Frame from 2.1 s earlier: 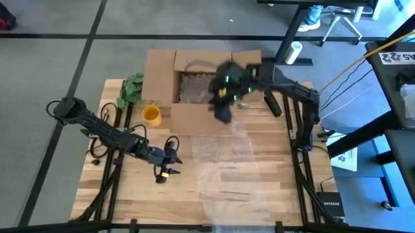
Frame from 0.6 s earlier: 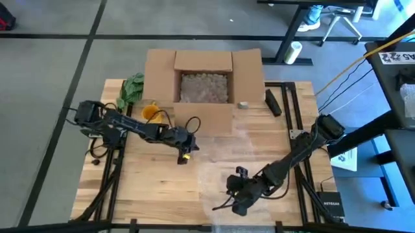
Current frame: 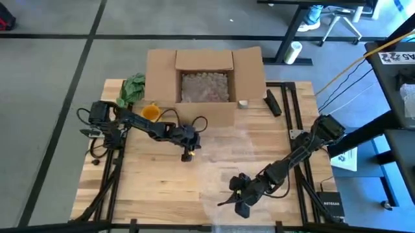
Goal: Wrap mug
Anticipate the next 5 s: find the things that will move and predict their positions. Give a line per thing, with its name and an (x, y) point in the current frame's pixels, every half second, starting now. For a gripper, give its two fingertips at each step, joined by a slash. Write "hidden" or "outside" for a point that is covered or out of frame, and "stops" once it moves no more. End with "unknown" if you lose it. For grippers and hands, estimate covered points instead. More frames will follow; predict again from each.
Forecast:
bubble wrap sheet: (231, 179) (231, 179) (233, 180) (234, 180) (234, 182) (235, 181) (232, 175) (231, 172) (231, 172) (231, 172) (227, 171)
left gripper: (200, 148)/(199, 140) (201, 157)/(200, 153) (197, 168)/(197, 165) (195, 175)/(195, 173) (196, 168)/(196, 166) (192, 156)/(193, 154) (185, 164)/(186, 161) (182, 170)/(183, 168) (184, 158)/(184, 155) (180, 163)/(180, 161) (175, 163)/(176, 160)
right gripper: (230, 197)/(231, 188) (237, 196)/(237, 192) (241, 190)/(241, 187) (243, 185)/(243, 182) (241, 184)/(241, 181) (239, 184)/(239, 180) (236, 174)/(236, 171) (241, 172)/(240, 161) (251, 184)/(250, 175) (252, 177)/(252, 173) (250, 176)/(250, 172)

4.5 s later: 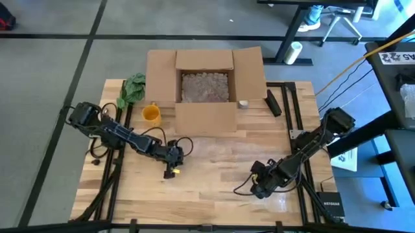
bubble wrap sheet: (231, 172) (227, 171) (224, 170) (221, 169) stops
left gripper: (180, 163)/(180, 161) (175, 163)/(176, 160) (170, 162)/(171, 160) (165, 155)/(166, 151) (160, 138)/(160, 130) (154, 121)/(154, 109) (157, 119)/(156, 109) (158, 117)/(157, 110) (158, 117)/(157, 112) (161, 131)/(161, 127) (167, 153)/(168, 150)
right gripper: (252, 177)/(252, 173) (250, 176)/(250, 172) (247, 175)/(248, 171) (243, 174)/(245, 169) (237, 171)/(239, 166) (231, 169)/(233, 162) stops

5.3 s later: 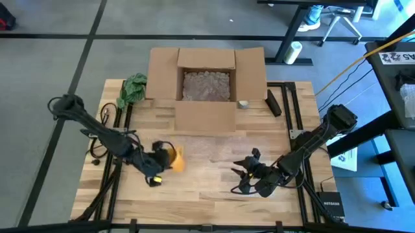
yellow mug: (174, 159) (194, 158) (207, 161) (208, 161) (209, 162) (210, 165) stops
left gripper: (171, 167)/(172, 164) (190, 165)/(191, 162) (204, 166)/(206, 163) (205, 166)/(207, 163) (206, 166)/(207, 162) (207, 168)/(208, 165) (207, 171)/(209, 166) (208, 176)/(211, 165) (189, 175)/(194, 166) (177, 178)/(181, 169) (178, 179)/(181, 171)
right gripper: (231, 169)/(233, 162) (233, 165)/(235, 159) (237, 155)/(239, 149) (236, 156)/(238, 149) (235, 157)/(237, 149) (235, 157)/(238, 149) (237, 156)/(240, 149) (242, 155)/(245, 149) (252, 159)/(255, 153) (259, 165)/(262, 156) (258, 167)/(261, 159)

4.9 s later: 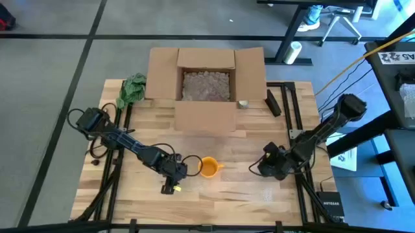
yellow mug: (209, 167) (209, 167) (209, 167) (210, 167) (212, 167) (214, 167) (219, 167) (224, 168) (228, 171) (225, 176) (229, 176)
left gripper: (177, 179)/(181, 170) (182, 177)/(184, 172) (188, 178)/(190, 170) (194, 178)/(196, 167) (200, 175)/(202, 164) (206, 173)/(208, 161) (212, 172)/(214, 160) (217, 173)/(219, 160) (216, 176)/(220, 164) (216, 176)/(221, 165) (220, 169)/(225, 155)
right gripper: (259, 168)/(263, 159) (254, 164)/(256, 160) (247, 164)/(247, 162) (236, 166)/(236, 164) (223, 167)/(224, 165) (213, 168)/(214, 166) (217, 168)/(217, 165) (220, 167)/(221, 165) (223, 165)/(223, 162) (219, 164)/(219, 162) (219, 165)/(219, 162)

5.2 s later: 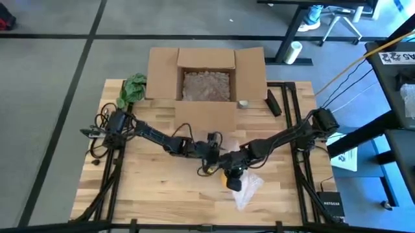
left gripper: (222, 166)/(226, 150) (220, 169)/(222, 157) (212, 187)/(217, 176) (216, 191)/(220, 182) (219, 188)/(223, 178) (221, 186)/(224, 176) stops

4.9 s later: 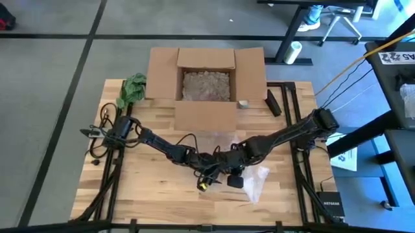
left gripper: (222, 184)/(225, 173) (222, 183)/(226, 173) (221, 183)/(225, 173) (221, 183)/(225, 172) (221, 183)/(225, 172) (221, 182)/(226, 171) (221, 179)/(225, 169) (222, 176)/(225, 166) (222, 174)/(225, 164) stops
right gripper: (217, 165)/(217, 159) (220, 165)/(220, 158) (218, 165)/(218, 158) (220, 166)/(220, 158) (224, 167)/(225, 158) (231, 169)/(231, 159) (246, 175)/(247, 165) (262, 181)/(263, 171) (266, 183)/(268, 173) (262, 183)/(264, 173) (259, 183)/(261, 173)

